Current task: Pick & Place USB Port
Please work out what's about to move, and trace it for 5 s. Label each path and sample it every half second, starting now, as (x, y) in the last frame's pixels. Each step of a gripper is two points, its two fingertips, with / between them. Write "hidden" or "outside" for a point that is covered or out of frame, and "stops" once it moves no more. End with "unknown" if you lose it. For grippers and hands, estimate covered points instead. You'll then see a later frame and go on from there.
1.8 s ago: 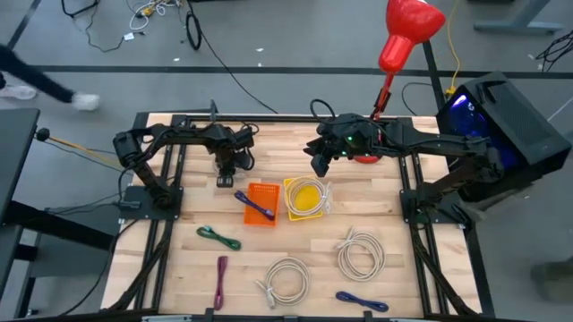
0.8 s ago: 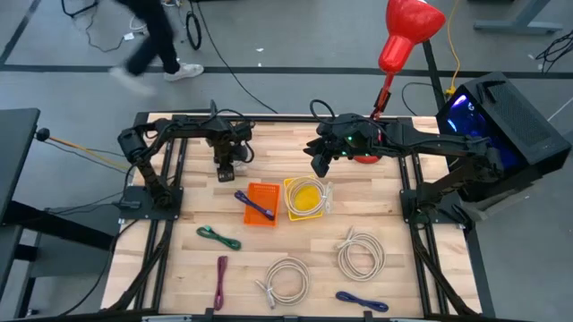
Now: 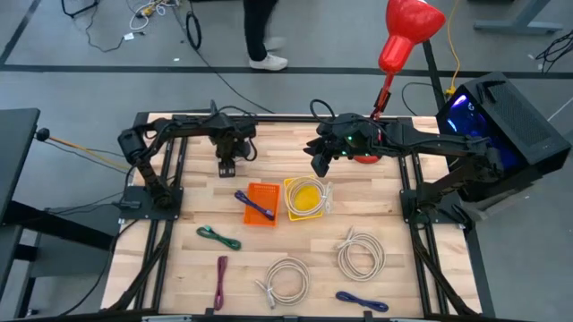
white coiled cable: (232, 152) (232, 149) (232, 151) (230, 151) (222, 144) (248, 140) (280, 163) (298, 184) (300, 190) (302, 192) (305, 196)
robot's left gripper: (227, 160)/(227, 168) (229, 156)/(230, 164) (228, 164)/(229, 171) (229, 165)/(229, 167) (222, 159)/(222, 161) (250, 153)/(251, 155) (285, 180)/(285, 182) (312, 206)/(312, 208) (313, 209)/(313, 211) stops
robot's right gripper: (304, 150)/(307, 145) (304, 150)/(307, 145) (304, 150)/(307, 145) (304, 150)/(307, 145) (305, 146)/(308, 141) (308, 136)/(311, 131) (312, 120)/(315, 115) stops

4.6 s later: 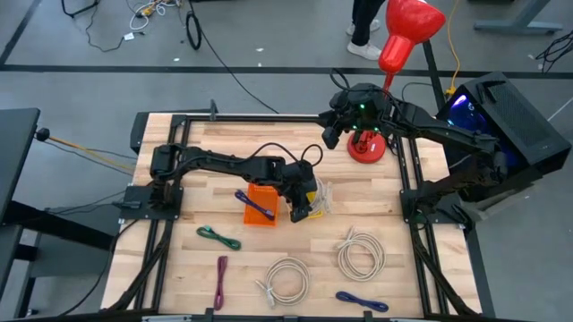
robot's left gripper: (310, 207)/(311, 210) (310, 209)/(311, 212) (309, 208)/(310, 213) (308, 204)/(309, 210) (285, 178)/(287, 185) (268, 182)/(269, 190) (243, 155)/(246, 164) (238, 152)/(241, 160) stops
robot's right gripper: (315, 122)/(319, 117) (316, 122)/(319, 117) (317, 123)/(320, 118) (317, 125)/(321, 120) (317, 164)/(319, 158) (330, 214)/(333, 208) (336, 246)/(338, 241) (332, 248)/(334, 244) (346, 257)/(348, 255) (357, 260)/(359, 257) (355, 272)/(357, 269)

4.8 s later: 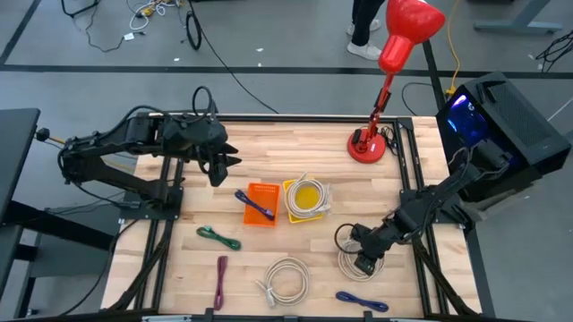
white coiled cable: (361, 256) (361, 256) (361, 256) (360, 255) (353, 237) (345, 216) (318, 184) (306, 186) (304, 188) (304, 190) (301, 198)
robot's right gripper: (358, 266)/(360, 262) (355, 272)/(357, 268) (354, 273)/(356, 269) (358, 270)/(358, 270) (359, 258)/(359, 258) (341, 231)/(341, 231) (314, 200)/(314, 200) (305, 204)/(305, 204) (305, 204)/(305, 204) (302, 206)/(302, 206) (302, 209)/(303, 207)

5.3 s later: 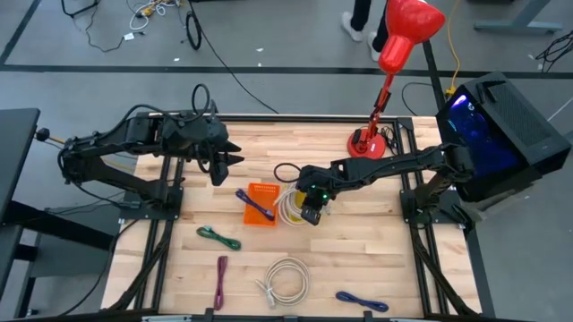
green bundled cable: (218, 238) (218, 238) (218, 238) (218, 238) (218, 238) (218, 238) (219, 238) (220, 237) (220, 229) (225, 210) (233, 198)
robot's left gripper: (241, 150)/(244, 159) (241, 152)/(243, 160) (234, 163)/(237, 171) (218, 207)/(221, 215) (207, 231)/(208, 239) (213, 231)/(210, 238) (219, 238)/(216, 245) (222, 237)/(221, 238) (222, 229)/(222, 229) (229, 207)/(229, 208) (238, 197)/(238, 197)
robot's right gripper: (302, 209)/(303, 206) (300, 219)/(301, 216) (301, 243)/(301, 239) (302, 228)/(303, 223) (303, 225)/(304, 221) (300, 226)/(301, 221) (298, 225)/(299, 220) (297, 225)/(298, 221) (297, 223)/(298, 219) (297, 221)/(297, 216) (298, 217)/(299, 212)

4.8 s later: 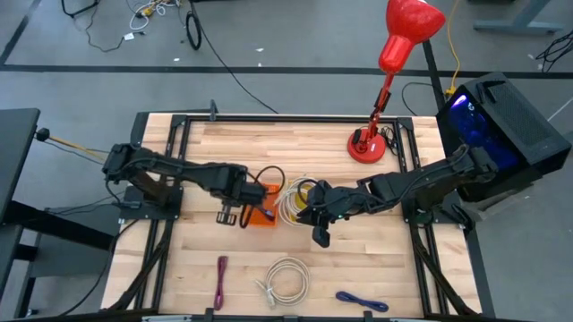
green bundled cable: (231, 197) (236, 200) (246, 201) (244, 202) (244, 204) (246, 203) (247, 206) (252, 208) stops
robot's left gripper: (236, 198)/(236, 198) (239, 202)/(239, 202) (249, 203)/(249, 203) (246, 203)/(246, 204) (245, 207)/(245, 207) (249, 204)/(248, 206) (249, 206)/(248, 208) (252, 203)/(249, 210) (249, 222)/(247, 229) (226, 236)/(224, 243) (228, 255)/(227, 263)
robot's right gripper: (297, 221)/(297, 216) (300, 209)/(301, 204) (300, 201)/(301, 196) (301, 201)/(302, 196) (301, 201)/(302, 196) (301, 201)/(302, 196) (301, 200)/(302, 196) (301, 200)/(302, 196) (303, 201)/(304, 197) (310, 207)/(311, 203) (310, 210)/(311, 205)

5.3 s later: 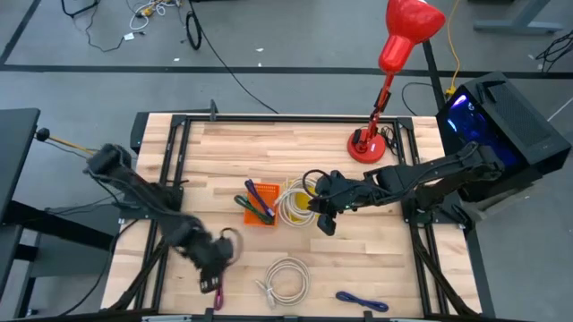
maroon bundled cable: (220, 282) (220, 282) (220, 282) (223, 279) (226, 276) (229, 273) (235, 238) (240, 197) (252, 184) (258, 185) (261, 186)
robot's left gripper: (216, 269)/(217, 275) (211, 281)/(213, 283) (211, 289)/(214, 291) (214, 281)/(221, 284) (220, 284)/(223, 286) (228, 278)/(229, 279) (237, 241)/(237, 241) (239, 198)/(240, 198) (252, 185)/(252, 186) (258, 189)/(259, 189) (263, 191)/(264, 192)
robot's right gripper: (307, 209)/(309, 204) (302, 207)/(304, 203) (307, 213)/(308, 208) (309, 216)/(310, 212) (318, 211)/(319, 206) (318, 208)/(320, 204) (317, 204)/(319, 199) stops

